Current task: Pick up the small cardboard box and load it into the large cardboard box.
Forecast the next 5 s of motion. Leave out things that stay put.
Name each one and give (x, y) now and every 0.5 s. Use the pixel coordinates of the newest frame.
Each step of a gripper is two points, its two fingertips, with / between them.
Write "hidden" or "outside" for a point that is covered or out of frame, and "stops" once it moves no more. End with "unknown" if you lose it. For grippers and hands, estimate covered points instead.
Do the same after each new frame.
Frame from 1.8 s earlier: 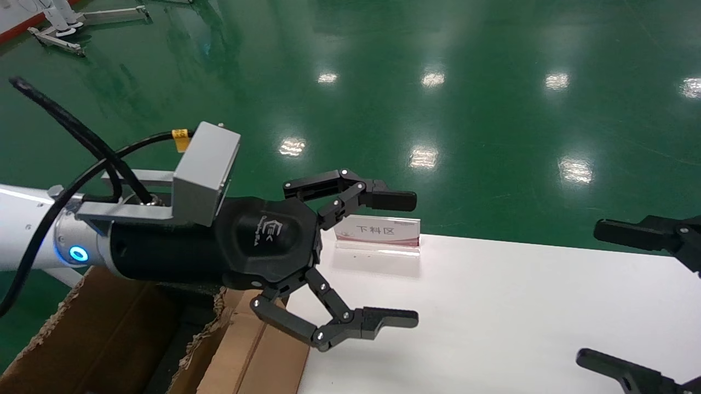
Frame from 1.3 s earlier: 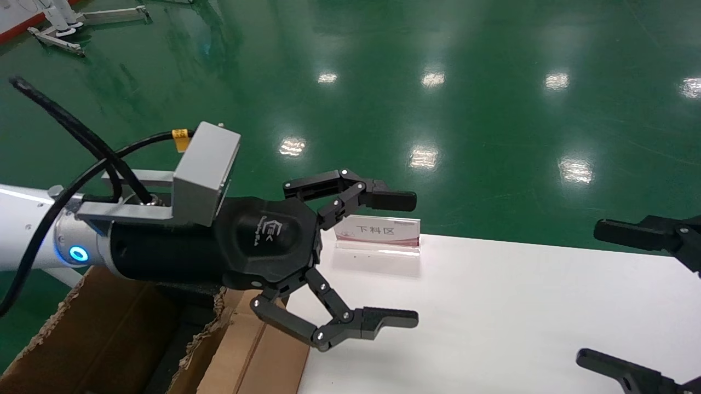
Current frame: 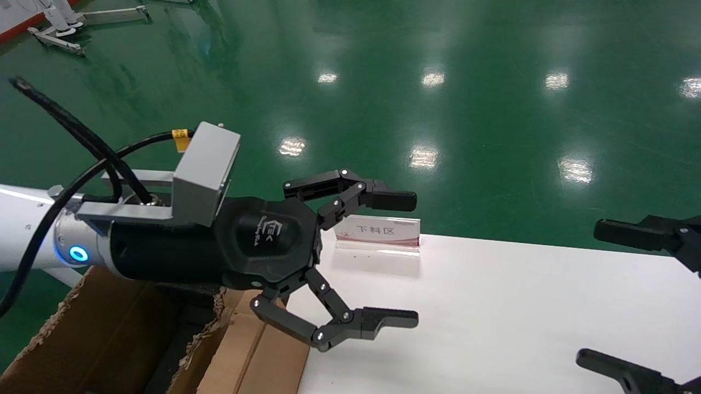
robot's left gripper: (417, 334)/(422, 227) (404, 346)/(410, 253) (343, 328)/(348, 266) (308, 296)/(307, 244) (291, 307)/(278, 259) (270, 331)/(247, 285) (264, 354)/(237, 311) (261, 371)/(233, 329) (263, 377)/(235, 334) stops
robot's right gripper: (669, 372)/(679, 252) (669, 372)/(679, 252) (669, 372)/(679, 252) (669, 372)/(679, 252) (669, 372)/(679, 252) (669, 372)/(679, 252) (669, 372)/(679, 252) (669, 372)/(679, 252) (669, 372)/(679, 252) (669, 371)/(679, 252) (658, 355)/(667, 259)

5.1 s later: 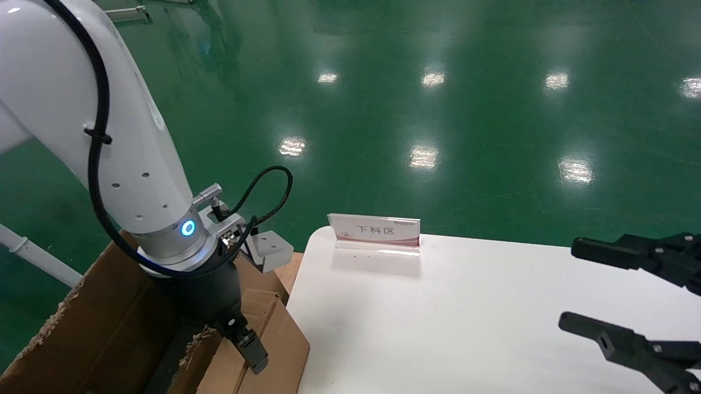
small cardboard box: (254, 363) (254, 292) (254, 220) (238, 154) (201, 111) (174, 137) (121, 191) (66, 271) (50, 309) (66, 319) (79, 325)
robot's left gripper: (262, 376)/(238, 339) (261, 362)/(248, 342) (268, 271)/(262, 263) (226, 132)/(220, 125) (190, 106)/(184, 98) (163, 128)/(157, 121) (120, 176)/(115, 169) (48, 256)/(43, 249) (35, 281)/(31, 274) (63, 293)/(58, 288) (81, 310)/(76, 306)
robot's right gripper: (654, 349)/(663, 261) (643, 320)/(648, 279) (641, 302)/(642, 294) (641, 301)/(642, 295) (641, 306)/(643, 291) (646, 332)/(653, 271) (662, 361)/(672, 256) (669, 371)/(679, 252) stops

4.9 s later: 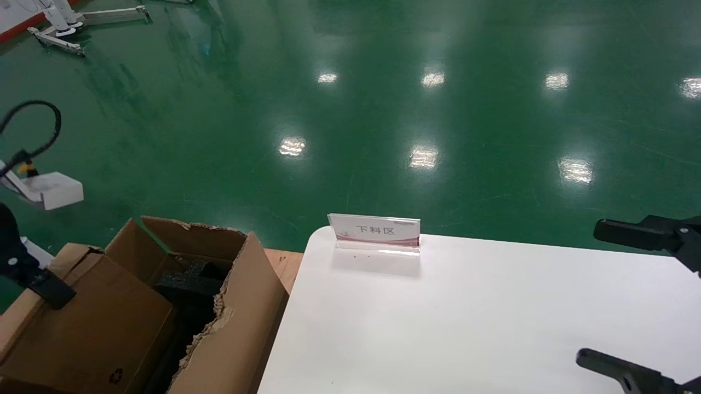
small cardboard box: (79, 327) (81, 318) (84, 308) (87, 303) (91, 307) (102, 319) (108, 329) (108, 334) (112, 341) (133, 356) (148, 367)
robot's left gripper: (78, 307)/(73, 303) (86, 310)/(80, 306) (83, 294)/(78, 291) (86, 284)/(81, 281) (90, 290)/(86, 287) (104, 302)/(101, 300) (112, 317)/(110, 315) (113, 322)/(110, 319) (114, 324)/(110, 319) (118, 326)/(106, 314) (136, 317)/(119, 294)

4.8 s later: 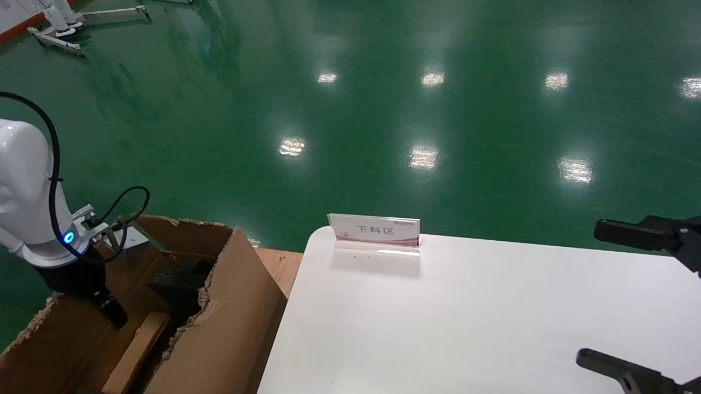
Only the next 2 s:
robot's left gripper: (126, 324)/(109, 304) (156, 301)/(141, 272) (185, 264)/(176, 228) (197, 237)/(188, 195) (218, 233)/(211, 190)

